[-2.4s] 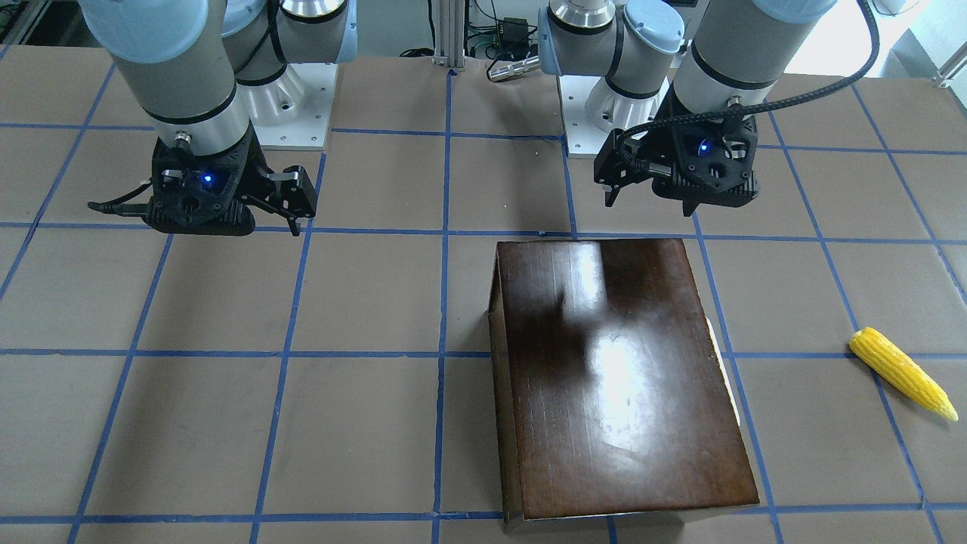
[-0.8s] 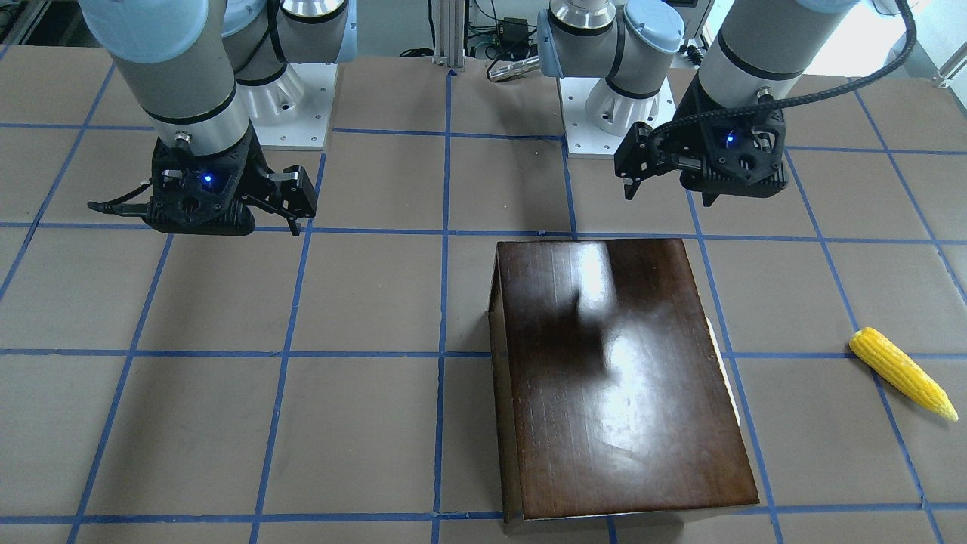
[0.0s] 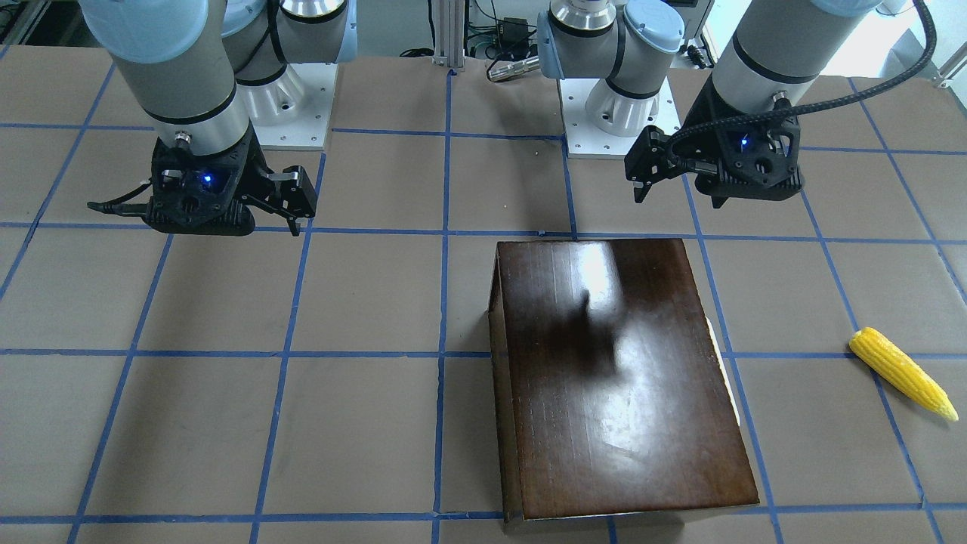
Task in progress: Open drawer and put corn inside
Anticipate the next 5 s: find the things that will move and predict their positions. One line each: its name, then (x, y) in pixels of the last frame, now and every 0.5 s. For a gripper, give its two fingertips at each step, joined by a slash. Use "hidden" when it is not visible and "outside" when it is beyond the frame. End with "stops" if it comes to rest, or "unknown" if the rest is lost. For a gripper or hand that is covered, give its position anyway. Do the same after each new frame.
robot's left gripper: (709, 205)/(639, 200) (772, 234)/(705, 235) (852, 266)/(789, 264) (838, 338)/(784, 333) (801, 369)/(754, 363) (777, 382)/(733, 372) (764, 387)/(722, 377) (756, 390)/(715, 380) (747, 393)/(708, 383) stops

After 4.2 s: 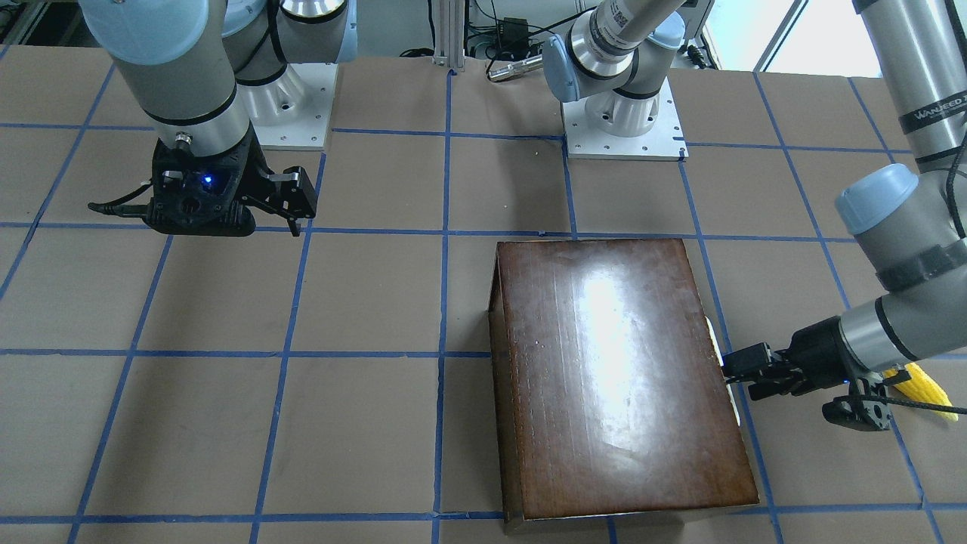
wooden drawer with white handle: (641, 370) (642, 370) (644, 370) (647, 370) (654, 370) (664, 370) (674, 370) (688, 370) (704, 370) (719, 370) (732, 370)
robot's left gripper: (746, 394)/(706, 383) (746, 395)/(707, 384) (752, 397)/(711, 385) (758, 396)/(716, 382) (762, 397)/(719, 382) (779, 404)/(733, 386) (793, 410)/(745, 389) (806, 410)/(757, 387) (825, 408)/(775, 383) (840, 404)/(790, 379) (855, 405)/(803, 379)

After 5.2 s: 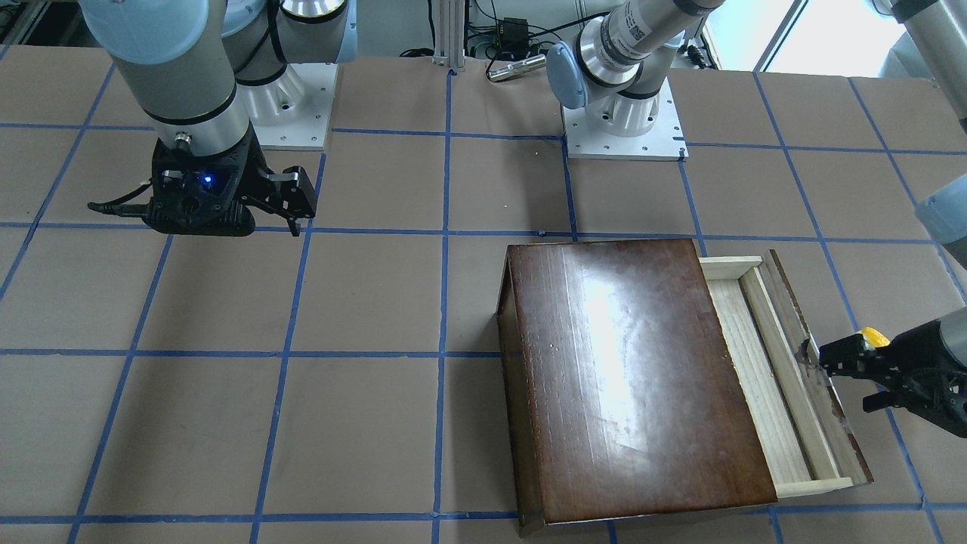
yellow corn cob: (902, 372) (902, 372) (902, 372) (902, 372) (902, 372) (902, 372) (902, 372) (902, 372) (911, 371) (923, 371) (937, 366)
robot's left gripper: (860, 405)/(808, 379) (869, 401)/(817, 374) (896, 381)/(841, 356) (965, 353)/(911, 346) (958, 342)/(919, 359) (935, 344)/(903, 369) (926, 351)/(894, 377) (917, 352)/(884, 380) (912, 355)/(882, 381) (902, 363)/(892, 372) (943, 362)/(934, 367)

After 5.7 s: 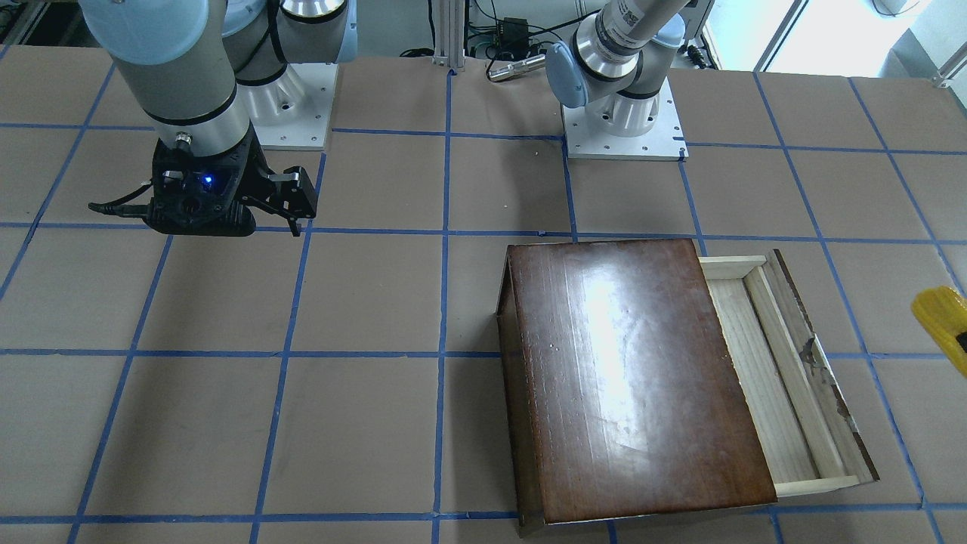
yellow corn cob: (962, 345) (878, 364) (812, 379) (784, 386) (770, 390) (765, 393) stops
robot's left gripper: outside/(962, 348) (884, 354)/(870, 354) (811, 363)/(798, 362) (781, 370)/(769, 369) (769, 378)/(758, 377) (771, 383)/(742, 381) (806, 378)/(744, 373) (821, 355)/(751, 347) (758, 318)/(683, 312) (701, 284)/(628, 283) (694, 250)/(623, 249)

